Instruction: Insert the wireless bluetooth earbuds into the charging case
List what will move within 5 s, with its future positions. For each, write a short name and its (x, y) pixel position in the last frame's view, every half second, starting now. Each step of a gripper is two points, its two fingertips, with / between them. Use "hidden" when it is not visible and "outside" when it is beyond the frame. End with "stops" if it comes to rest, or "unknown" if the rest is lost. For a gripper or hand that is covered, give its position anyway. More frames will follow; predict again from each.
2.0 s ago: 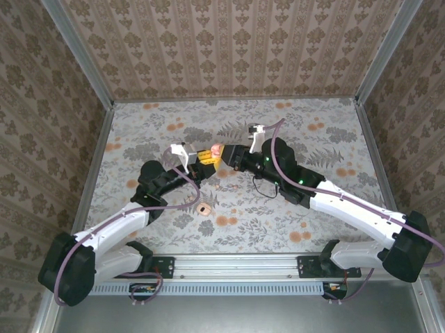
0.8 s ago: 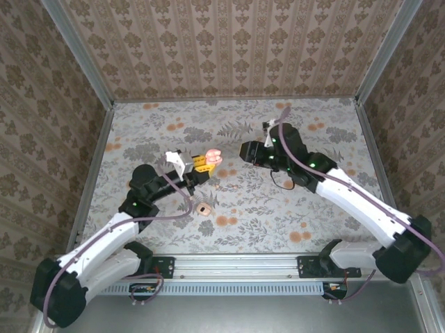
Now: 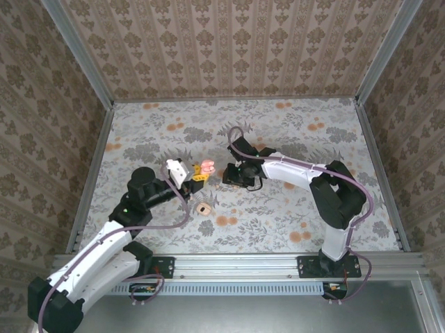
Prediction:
pink charging case: (207, 167) (208, 168) (209, 169) (209, 169) (209, 169) (209, 168) (209, 167) (209, 166) (219, 164) (222, 158) (221, 157)
robot's left gripper: (205, 171)/(207, 174) (206, 172)/(208, 175) (206, 173)/(208, 176) (206, 173)/(208, 176) (206, 173)/(208, 176) (206, 172)/(208, 175) (206, 172)/(208, 175) (206, 170)/(209, 173) (217, 167)/(219, 170) (220, 162)/(222, 165) (221, 161)/(222, 164)
robot's right gripper: (226, 182)/(233, 184) (224, 192)/(230, 194) (229, 183)/(236, 185) (231, 178)/(239, 179) (230, 178)/(238, 177) (230, 185)/(237, 183) (233, 184)/(237, 183) (235, 177)/(238, 176) (239, 149)/(243, 148) (227, 150)/(230, 148) (220, 156)/(223, 155)

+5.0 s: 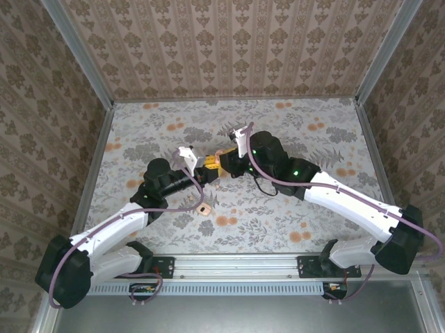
pink charging case: (221, 157) (221, 157) (221, 157) (221, 157) (221, 157) (221, 157) (222, 157) (225, 159) (228, 161) (230, 162) (232, 163)
robot's left gripper: (221, 161)/(222, 164) (221, 161)/(222, 164) (220, 162)/(222, 164) (221, 162)/(222, 164) (221, 161)/(223, 164) (221, 161)/(223, 164) (221, 160)/(223, 163) (221, 159)/(223, 162) (224, 163)/(226, 166) (231, 164)/(232, 167) (232, 165)/(233, 168)
robot's right gripper: (220, 156)/(223, 155) (219, 157)/(222, 155) (218, 158)/(222, 156) (219, 157)/(222, 156) (219, 156)/(223, 155) (219, 158)/(223, 156) (217, 160)/(224, 156) (217, 159)/(226, 155) (235, 138)/(244, 136) (233, 148)/(237, 149) (232, 152)/(235, 153)

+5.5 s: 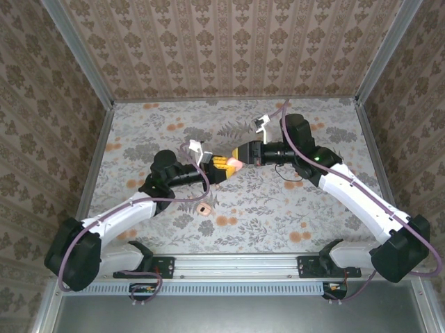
robot's left gripper: (232, 164)/(233, 167) (228, 154)/(229, 155) (230, 170)/(232, 170) (225, 170)/(233, 171) (184, 156)/(194, 156) (170, 176)/(181, 175) (171, 178)/(182, 177) (171, 177)/(181, 176) (171, 177)/(181, 175) (178, 166)/(186, 166) (207, 172)/(212, 177)
robot's right gripper: (233, 155)/(235, 155) (250, 148)/(258, 147) (261, 156)/(271, 157) (260, 161)/(270, 163) (239, 180)/(252, 178) (204, 201)/(218, 196) (200, 211)/(214, 202) (201, 216)/(213, 207) (208, 212)/(215, 205) (210, 196)/(216, 188) (216, 186)/(222, 178)

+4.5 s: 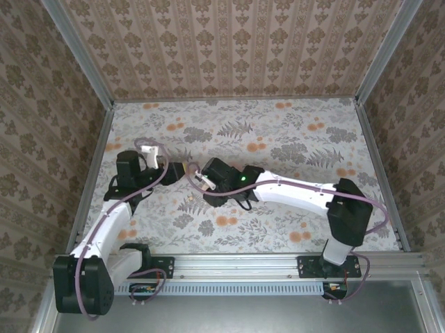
robot's left gripper: (178, 166)/(186, 166) (207, 172)/(212, 176) (213, 175)/(217, 179) (217, 177)/(218, 179) (216, 177)/(217, 177) (209, 175)/(210, 176) (210, 177)/(210, 179) (212, 176)/(213, 178) (212, 175)/(213, 177) (213, 176)/(213, 178) (211, 173)/(211, 175)
robot's right gripper: (210, 196)/(216, 188) (216, 186)/(222, 178) (220, 185)/(226, 176) (220, 184)/(226, 176) (222, 181)/(234, 168) (223, 171)/(235, 161) (217, 171)/(227, 164) (215, 167)/(221, 162) (215, 171)/(220, 167) (222, 163)/(227, 160) (228, 161)/(237, 160)

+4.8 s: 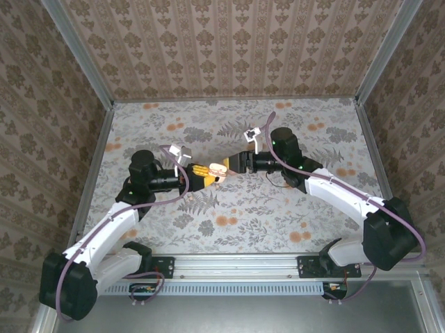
cream charging case: (218, 173) (200, 169) (183, 166) stops
cream earbud: (217, 187) (217, 187) (217, 187) hidden hidden hidden hidden (231, 180) (230, 179) (230, 180) hidden
robot's left gripper: (213, 175)/(213, 177) (195, 166)/(196, 168) (180, 170)/(182, 172) stops
robot's right gripper: (224, 162)/(231, 160) (234, 160)/(244, 159) (205, 182)/(216, 181) (213, 185)/(222, 186) (211, 189)/(222, 190) (215, 188)/(222, 188) (229, 179)/(237, 178) (221, 171)/(227, 171) (221, 176)/(228, 175) (219, 187)/(227, 185) (218, 193)/(225, 190)

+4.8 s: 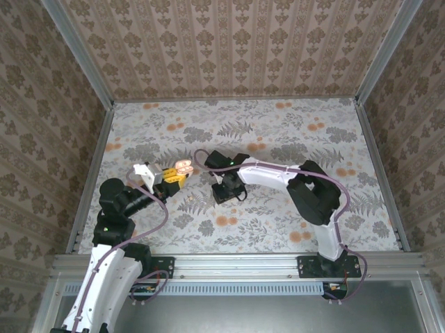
robot's right gripper: (221, 199)/(228, 196) (220, 199)/(230, 198) (220, 200)/(230, 201) (219, 197)/(229, 197) (214, 194)/(224, 193) (215, 199)/(224, 198) (227, 206)/(236, 203) (224, 196)/(233, 192) (230, 195)/(238, 189) (233, 201)/(239, 194) (234, 201)/(239, 196)

